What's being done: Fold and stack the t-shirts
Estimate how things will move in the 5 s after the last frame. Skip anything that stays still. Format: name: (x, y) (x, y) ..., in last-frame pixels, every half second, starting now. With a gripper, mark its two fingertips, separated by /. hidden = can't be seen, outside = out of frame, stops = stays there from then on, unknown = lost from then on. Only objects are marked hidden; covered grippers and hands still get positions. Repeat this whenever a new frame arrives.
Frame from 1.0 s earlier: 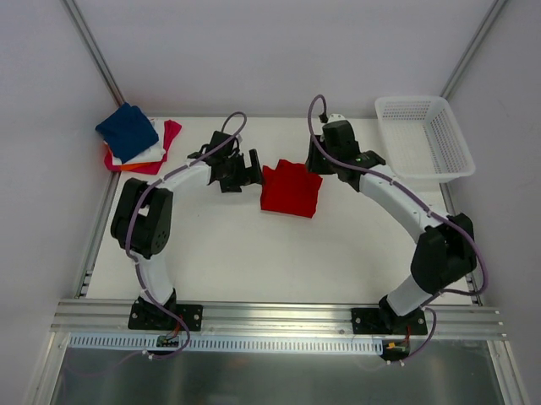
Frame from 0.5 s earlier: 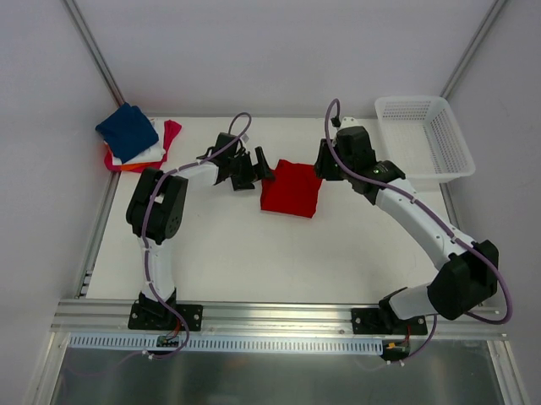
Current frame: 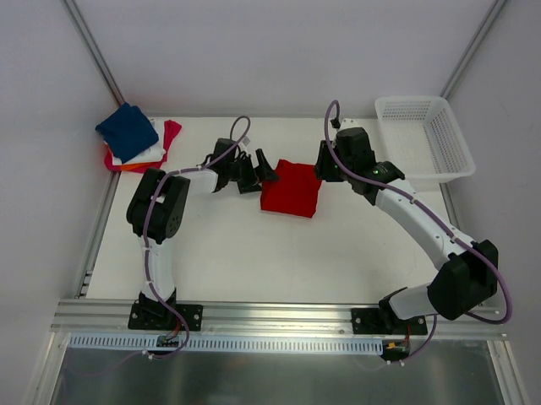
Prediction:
folded red t-shirt: (290, 188) (292, 188) (295, 187) (273, 171) (249, 153) (207, 139) (183, 116) (153, 112) (140, 115) (132, 122) (128, 130)
robot's left gripper: (262, 188)/(280, 179) (272, 191)/(279, 186) (276, 191)/(277, 191) (266, 185)/(267, 184) (240, 144)/(241, 144) (202, 127)/(203, 127) (173, 107)/(174, 106) (144, 99)/(145, 98) (118, 101)/(119, 100) (115, 130)/(116, 129) (114, 144)/(115, 143)
robot's right gripper: (315, 169)/(325, 169) (315, 169)/(324, 169) (315, 169)/(324, 169) (316, 169)/(325, 169) (318, 172)/(327, 172) (319, 175)/(328, 175) (318, 180)/(327, 180) (316, 186)/(324, 186) (314, 189)/(322, 189) stops

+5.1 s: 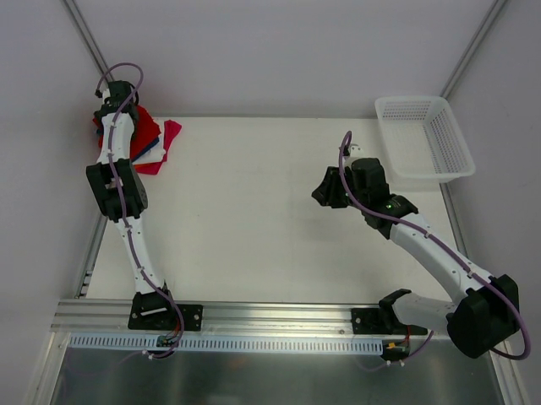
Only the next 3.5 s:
robot's left gripper: (107, 145)/(119, 142) (100, 142)/(128, 136) (120, 117)/(149, 113) (129, 132)/(157, 129) (135, 136)/(163, 132) (141, 92)/(175, 85) (198, 136)/(229, 132) (214, 155)/(244, 153)
robot's right gripper: (314, 193)/(322, 193) (313, 194)/(321, 194) (312, 194)/(320, 194) (312, 194)/(320, 194) (312, 195)/(320, 195) (311, 196)/(322, 196) (310, 187)/(328, 187) (319, 176)/(339, 177)

